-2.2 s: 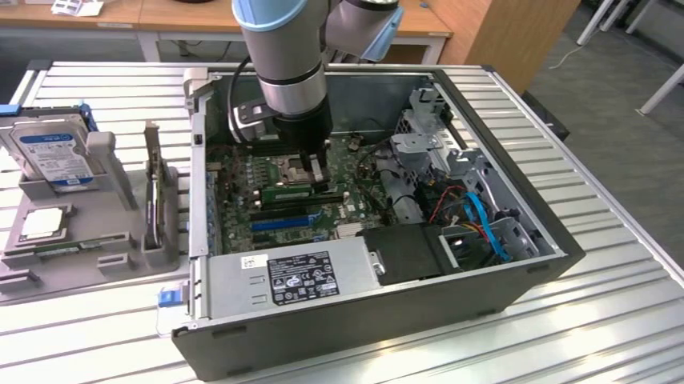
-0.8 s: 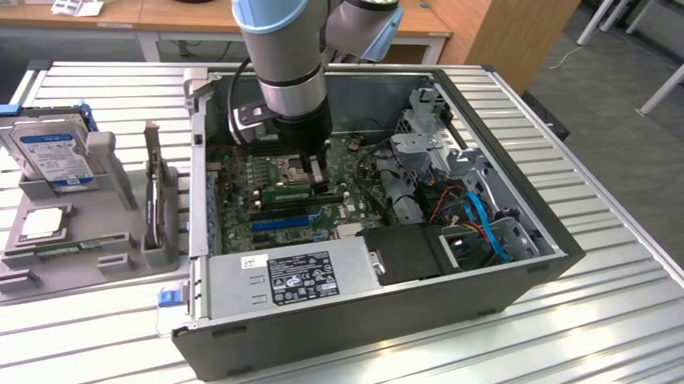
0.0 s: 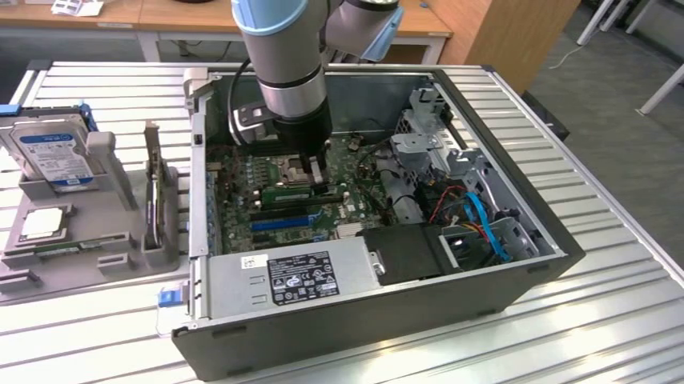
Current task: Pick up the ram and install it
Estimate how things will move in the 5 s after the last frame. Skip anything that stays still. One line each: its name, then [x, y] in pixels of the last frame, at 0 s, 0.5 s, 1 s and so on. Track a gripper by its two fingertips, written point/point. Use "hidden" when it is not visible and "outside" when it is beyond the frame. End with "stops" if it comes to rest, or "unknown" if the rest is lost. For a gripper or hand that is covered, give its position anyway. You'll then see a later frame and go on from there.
gripper: [320, 192]/[320, 193] [320, 192]/[320, 193] [319, 191]/[320, 194] [318, 187]/[321, 197] [319, 186]/[321, 195] [320, 177]/[323, 186] [322, 167]/[324, 176] [323, 161]/[325, 171] [324, 155]/[326, 165] stops

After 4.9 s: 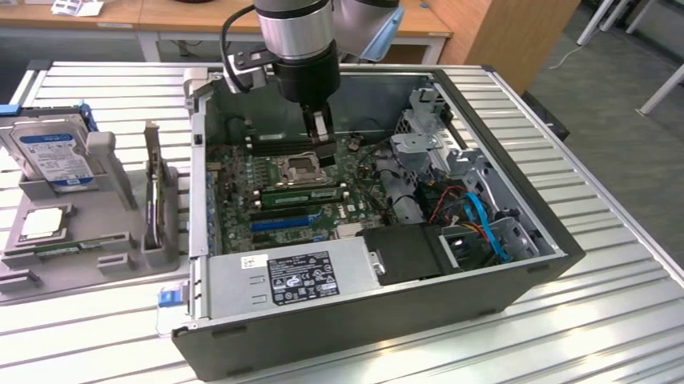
gripper: [324, 155]/[326, 165] [324, 156]/[326, 165] [325, 159]/[325, 161] [321, 161]/[321, 161] [313, 163]/[313, 163] [304, 165]/[304, 165] [301, 165]/[301, 165] [305, 165]/[305, 165] [312, 164]/[312, 164] [320, 164]/[320, 164] [327, 163]/[327, 163]

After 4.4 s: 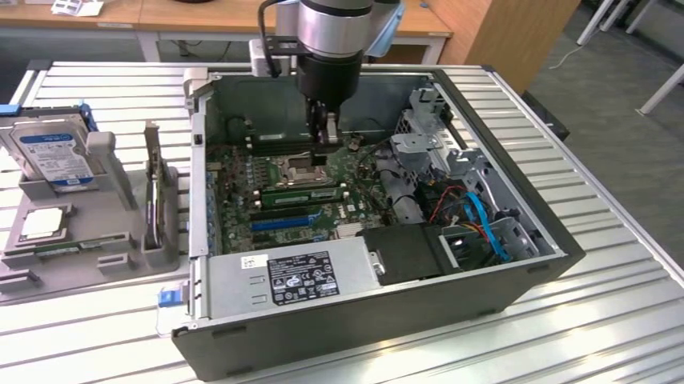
gripper: [318, 164]/[318, 164] [325, 163]/[325, 163] [332, 163]/[332, 163] [341, 162]/[341, 162] [346, 162]/[346, 162] [345, 165]/[345, 165] [344, 169]/[344, 169] [343, 173]/[343, 173] [342, 177]/[342, 177] [341, 181]/[342, 182] [341, 185]/[341, 185]

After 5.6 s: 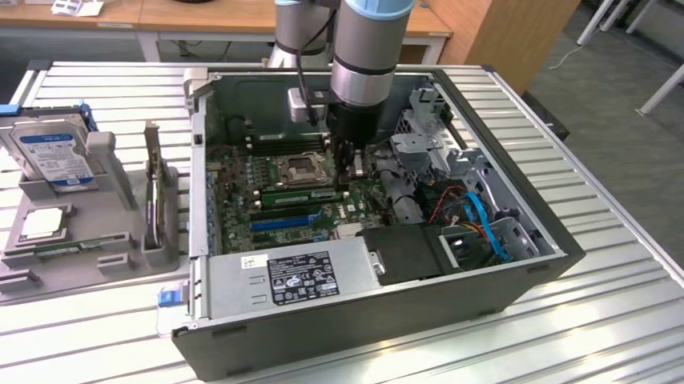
gripper: [340, 190]/[340, 190] [340, 191]/[340, 191] [339, 192]/[339, 193] [339, 194]/[339, 194] [340, 190]/[340, 191] [340, 187]/[340, 187] [328, 188]/[328, 188] [315, 190]/[315, 190] [301, 191]/[301, 191] [287, 192]/[287, 193] [274, 193]/[274, 194]

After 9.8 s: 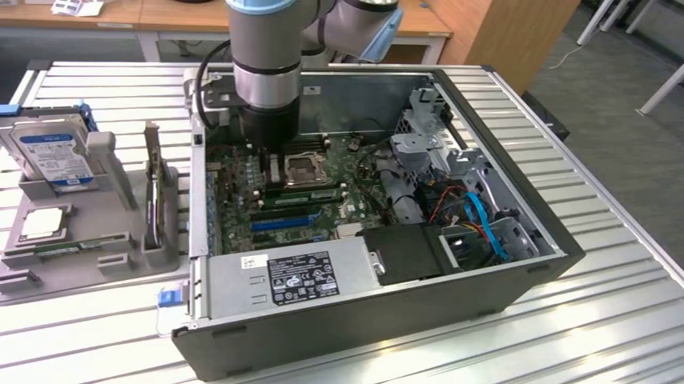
gripper: [273, 196]/[273, 196] [272, 191]/[272, 192] [276, 191]/[276, 191] [287, 190]/[287, 190] [297, 189]/[297, 189] [302, 189]/[302, 189] [302, 183]/[303, 183] [304, 173]/[304, 173] [305, 162]/[305, 162] [306, 150]/[306, 151] [307, 141]/[307, 141]

